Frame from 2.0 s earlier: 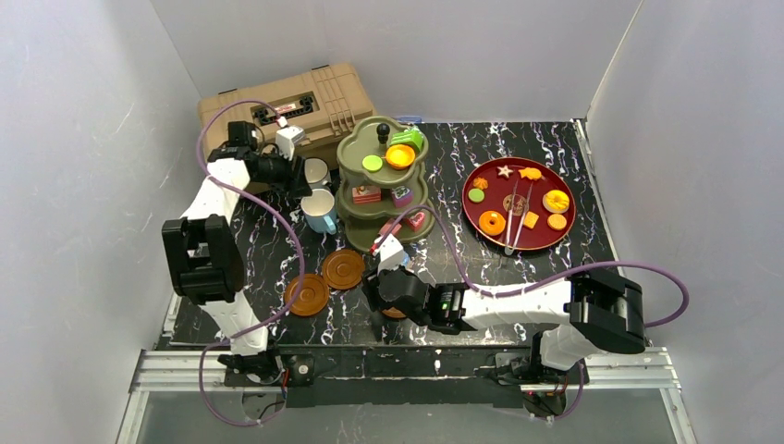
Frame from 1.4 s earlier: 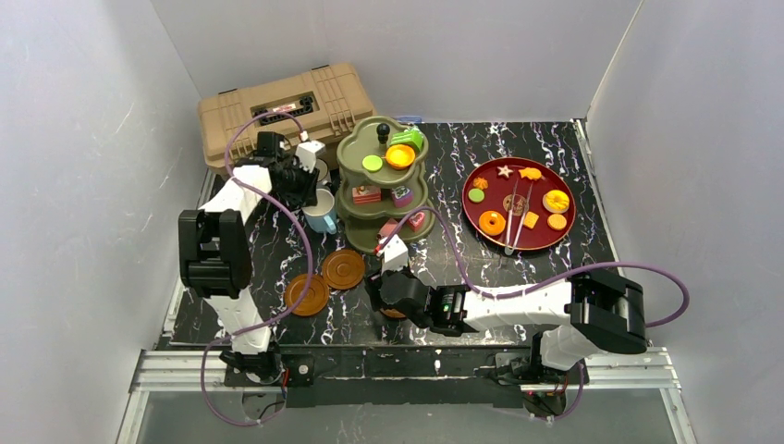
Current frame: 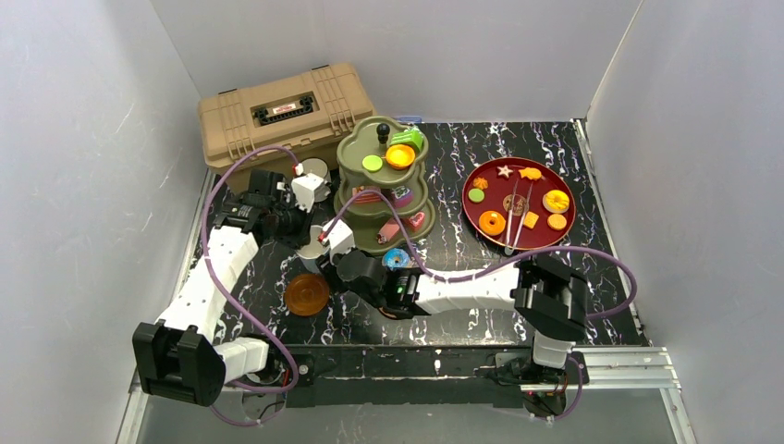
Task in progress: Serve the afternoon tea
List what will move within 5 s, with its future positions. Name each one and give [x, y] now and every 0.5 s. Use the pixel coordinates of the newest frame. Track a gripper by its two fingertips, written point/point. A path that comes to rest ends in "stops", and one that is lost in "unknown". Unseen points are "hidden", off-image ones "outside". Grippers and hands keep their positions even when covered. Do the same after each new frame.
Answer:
light blue mug: [314, 250] [311, 261] [302, 275] [292, 283] [292, 284] stops
robot's left gripper: [306, 239]/[309, 241] [295, 219]/[324, 234] [264, 195]/[297, 202] [266, 196]/[299, 201] [272, 193]/[302, 195] [283, 181]/[312, 183] [289, 180]/[318, 181] [288, 177]/[317, 178] [292, 176]/[318, 177] [307, 187]/[327, 198] [309, 180]/[321, 201]
robot's right gripper: [321, 267]/[333, 257] [327, 276]/[330, 273] [319, 294]/[322, 290] [307, 299]/[310, 296] [297, 310]/[319, 281] [321, 281]/[350, 254] [350, 287]/[380, 265] [353, 290]/[382, 269] [354, 292]/[383, 272] [353, 297]/[382, 277] [352, 299]/[381, 280]

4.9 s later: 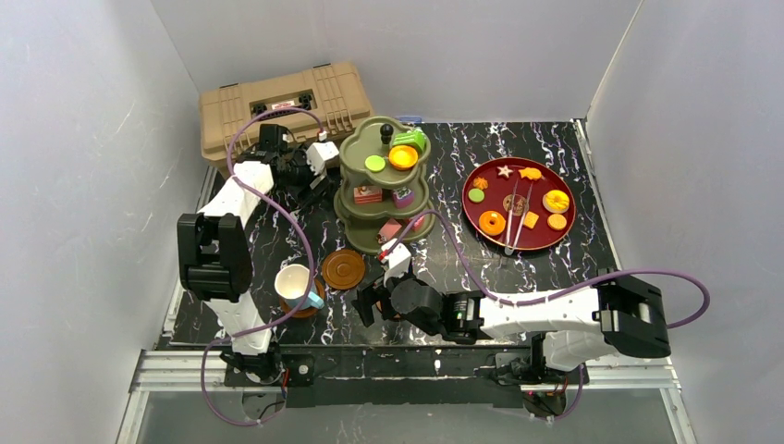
grey mug with black handle: [314, 179] [314, 180] [314, 180] [314, 187] [313, 209] [315, 238] [318, 247] [319, 247] [321, 247] stops
robot's left gripper: [309, 180]/[321, 201] [308, 179]/[317, 203] [301, 170]/[312, 194] [311, 188]/[312, 193] [310, 222]/[310, 224] [310, 246]/[309, 249] [315, 253]/[314, 255] [313, 252]/[312, 254] [317, 253]/[316, 255] [318, 256]/[317, 258] [321, 248]/[318, 257]
robot's right gripper: [352, 299]/[381, 280] [352, 300]/[381, 281] [351, 301]/[380, 281] [350, 301]/[379, 282] [351, 301]/[379, 281] [345, 282]/[374, 262] [327, 260]/[351, 240] [327, 255]/[339, 244] [338, 261]/[340, 258] [331, 259]/[346, 242] [335, 253]/[338, 250]

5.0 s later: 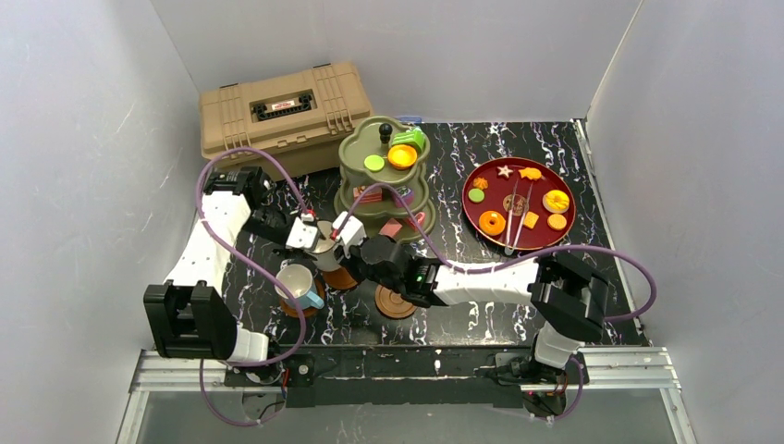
grey mug with black handle: [326, 247] [346, 259] [378, 277] [389, 283] [394, 287] stops
robot's left gripper: [325, 241]/[318, 259] [308, 192]/[312, 230] [276, 178]/[298, 199] [269, 184]/[295, 197] [266, 188]/[294, 199] [265, 193]/[294, 202] [270, 226]/[299, 226] [269, 225]/[299, 224] [278, 222]/[309, 224] stops
robot's right gripper: [337, 255]/[340, 252] [359, 267]/[362, 264] [394, 290]/[397, 287] [403, 295]/[406, 293] [405, 304]/[414, 296] [403, 307]/[430, 285] [464, 225]/[499, 226] [496, 212]/[529, 219] [534, 219]/[566, 232] [521, 213]/[554, 221] [522, 211]/[554, 219]

